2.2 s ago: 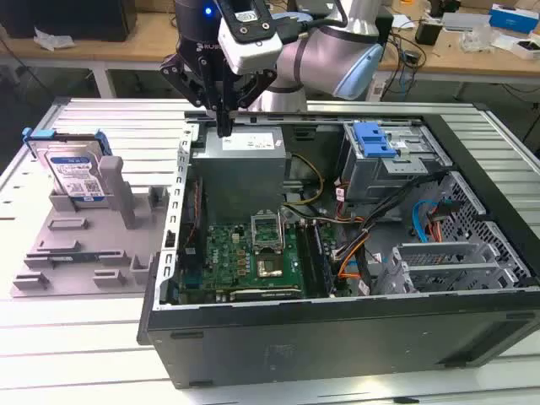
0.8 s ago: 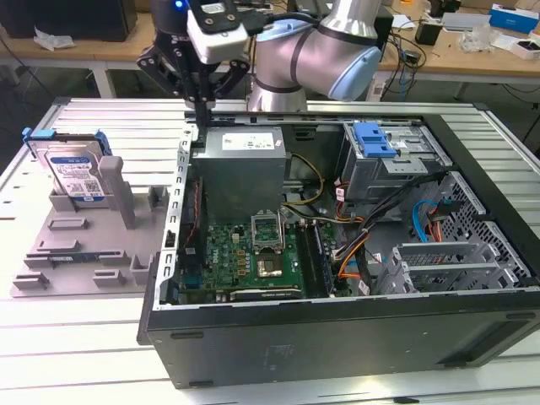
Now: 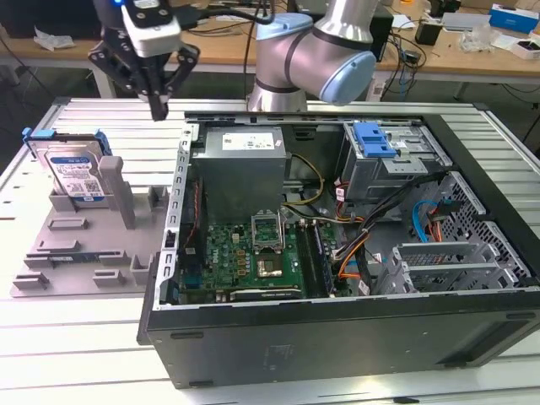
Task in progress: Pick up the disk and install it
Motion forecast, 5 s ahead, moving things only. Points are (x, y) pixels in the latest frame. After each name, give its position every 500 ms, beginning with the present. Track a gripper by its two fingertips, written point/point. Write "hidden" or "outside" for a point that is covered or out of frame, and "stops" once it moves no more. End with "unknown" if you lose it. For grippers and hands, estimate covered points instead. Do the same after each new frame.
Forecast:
gripper: (160, 116)/(159, 116) (135, 111)/(135, 111) (120, 109)/(120, 109) (103, 107)/(103, 107) (87, 106)/(87, 106) (83, 106)/(83, 106) stops

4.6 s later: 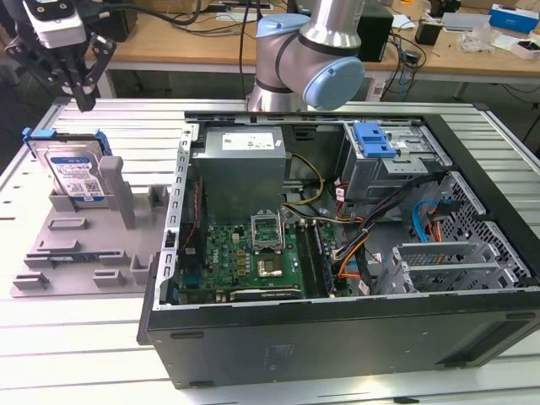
gripper: (83, 107)/(82, 107) (82, 107)/(82, 107) (84, 107)/(78, 108) (93, 105)/(68, 109) (95, 103)/(66, 110) (94, 103)/(66, 111) (93, 103)/(66, 112) (91, 102)/(66, 113) (90, 102)/(66, 113) stops

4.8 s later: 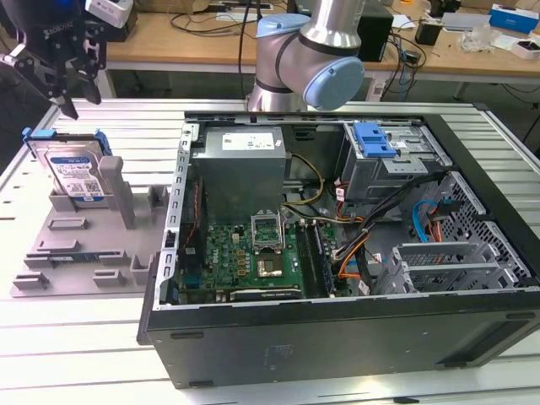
gripper: (87, 101)/(67, 115) (86, 102)/(67, 115) (84, 103)/(67, 117) (85, 105)/(71, 120) (87, 106)/(75, 121) (87, 106)/(75, 120) (85, 106)/(74, 120) (84, 107)/(74, 121) (71, 108)/(61, 122) (54, 109)/(43, 124) (48, 114)/(37, 129)

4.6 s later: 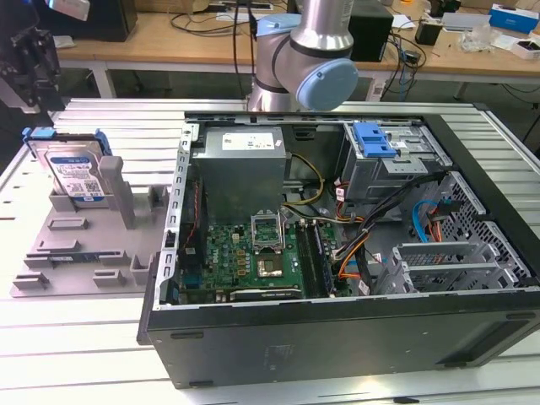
gripper: (51, 110)/(40, 125) (47, 115)/(36, 129) (47, 118)/(36, 132) (47, 118)/(36, 133) (48, 121)/(37, 136) (48, 125)/(37, 140) (49, 128)/(39, 143) (50, 130)/(40, 145) stops

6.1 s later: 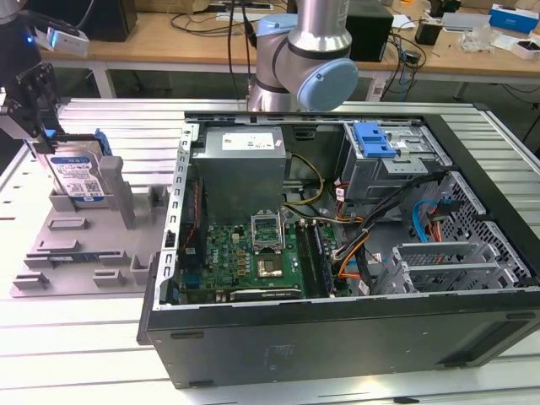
gripper: (52, 137)/(42, 152) (53, 138)/(43, 154) (53, 140)/(44, 155) (54, 142)/(45, 157) (55, 143)/(45, 158) (55, 144)/(46, 159) (55, 145)/(47, 159) stops

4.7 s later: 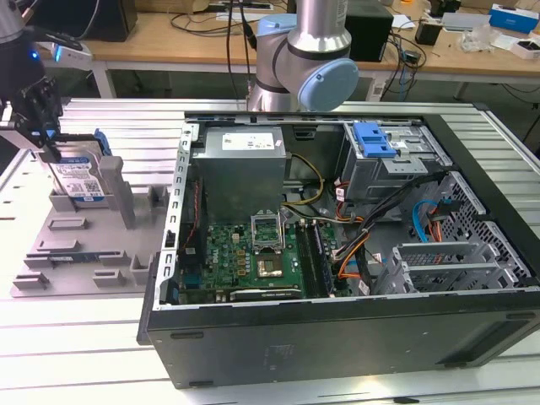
hard disk in blue caddy: (75, 170) (75, 169) (75, 168) (74, 168) (72, 163) (69, 158) (67, 152) (63, 143) (59, 133) (53, 118) (48, 102)
gripper: (54, 149)/(47, 161) (54, 149)/(48, 160) (54, 149)/(48, 160) (53, 148)/(47, 159) (52, 145)/(45, 156) (48, 136)/(41, 147) (44, 129)/(37, 140) (39, 119)/(32, 130) (35, 110)/(27, 120) (29, 98)/(21, 109) (17, 71)/(8, 81)

